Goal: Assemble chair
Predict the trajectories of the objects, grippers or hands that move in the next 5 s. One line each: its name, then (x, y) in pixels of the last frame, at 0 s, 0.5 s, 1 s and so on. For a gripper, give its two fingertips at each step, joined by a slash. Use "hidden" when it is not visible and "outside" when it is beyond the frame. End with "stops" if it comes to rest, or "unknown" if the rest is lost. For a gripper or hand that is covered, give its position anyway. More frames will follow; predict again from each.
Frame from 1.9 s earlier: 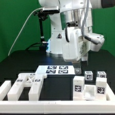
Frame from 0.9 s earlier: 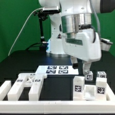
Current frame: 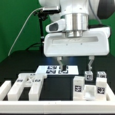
white chair seat with pegs: (89, 90) (89, 90) (89, 90) (89, 90) (89, 90) (92, 91) (92, 91) (78, 79) (67, 69) (66, 70) (65, 72)
gripper: (64, 71)/(84, 70) (63, 71)/(83, 71) (65, 86)/(85, 87) (66, 94)/(86, 95) (72, 94)/(80, 95) (75, 94)/(76, 94) (75, 94)/(76, 94) (57, 80)/(58, 80) (52, 67)/(53, 67) (51, 69)/(52, 69) (51, 71)/(52, 71)

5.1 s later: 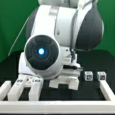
white chair seat with pegs: (65, 73) (64, 74) (64, 76) (64, 78) stops
gripper: (51, 72)/(52, 72) (51, 75)/(52, 75) (53, 76)/(53, 76) (52, 76)/(53, 76) (44, 75)/(60, 77) (43, 75)/(59, 77) (41, 74)/(59, 76) (33, 72)/(54, 72) (15, 71)/(34, 71) (15, 72)/(35, 72) (18, 77)/(37, 76)

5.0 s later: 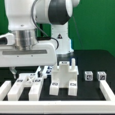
gripper: (18, 77)/(37, 76) (21, 79)/(39, 79) (25, 84)/(43, 84) (26, 85)/(44, 85) (34, 85)/(35, 85) (34, 83)/(34, 83) (23, 85)/(35, 84) (22, 86)/(40, 85) (24, 87)/(42, 86) (26, 89)/(44, 88) (30, 89)/(40, 89)

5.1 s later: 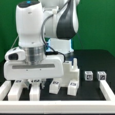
white chair seat with pegs: (65, 77) (65, 77) (65, 77) (65, 77) (65, 77) (65, 77) (65, 77) (65, 77) (65, 77) (64, 77) (63, 77)
white chair back with cross brace: (27, 86) (26, 83) (25, 79) (29, 60) (43, 47) (50, 47) (66, 49) (68, 51) (68, 54) (66, 56) (64, 60)
gripper: (31, 89)/(39, 89) (31, 89)/(39, 89) (27, 79)/(35, 80) (30, 61)/(38, 61) (45, 49)/(53, 48) (57, 45)/(65, 45) (69, 49)/(77, 50) (73, 52)/(81, 52) (72, 54)/(80, 54) (71, 57)/(79, 57) (69, 62)/(76, 63)

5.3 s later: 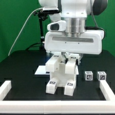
white chair seat with pegs: (62, 77) (58, 78) (56, 78) stops
white chair back with cross brace: (63, 62) (60, 64) (58, 66) stops
gripper: (68, 63)/(76, 64) (62, 64)/(75, 65) (59, 64)/(77, 65) (61, 63)/(79, 64) (61, 63)/(79, 65) (63, 60)/(81, 61) (81, 50)/(99, 50) (89, 51)/(107, 51) (95, 53)/(111, 52) (94, 55)/(110, 55) (96, 66)/(112, 66)

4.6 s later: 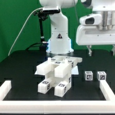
white cube nut with tags: (102, 76) (102, 76) (102, 76) (102, 76) (103, 76) (106, 76) (106, 71) (104, 57) (102, 54) (91, 47) (85, 46)
gripper: (94, 58)/(110, 57) (97, 68)/(113, 68) (98, 68)/(113, 68) (98, 73)/(113, 73) (98, 75)/(113, 76) (103, 75)/(109, 76) (103, 75)/(109, 75) (100, 53)/(108, 53) (100, 56)/(107, 55) (84, 45)/(91, 44) (82, 45)/(90, 45)

